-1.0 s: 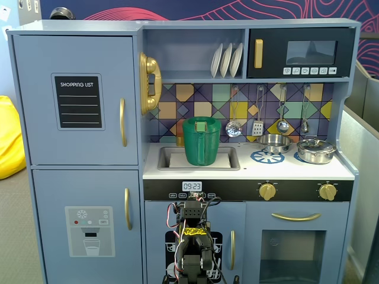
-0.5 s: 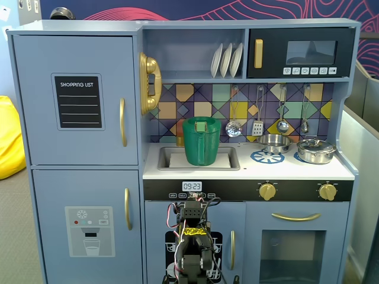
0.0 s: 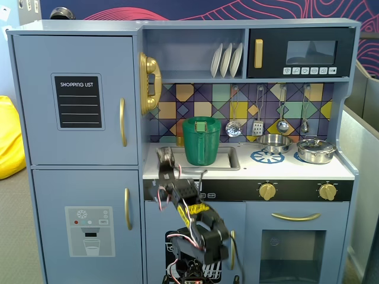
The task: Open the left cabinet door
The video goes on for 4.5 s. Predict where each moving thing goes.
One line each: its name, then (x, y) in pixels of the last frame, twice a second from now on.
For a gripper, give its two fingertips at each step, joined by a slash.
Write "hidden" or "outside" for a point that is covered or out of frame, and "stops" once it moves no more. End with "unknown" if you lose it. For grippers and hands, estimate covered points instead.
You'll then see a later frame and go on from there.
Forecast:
blue cabinet door with shopping list: (78, 100) (78, 100) (78, 100) (75, 104) (74, 105) (74, 105) (74, 105) (64, 109) stops
gripper: (162, 196)/(161, 196) (135, 135)/(124, 138) (120, 124)/(108, 128) (96, 127)/(85, 134) (103, 127)/(94, 133) (137, 123)/(127, 128) (147, 129)/(138, 131) (116, 134)/(108, 138) (127, 136)/(120, 140) (194, 207)/(188, 207)

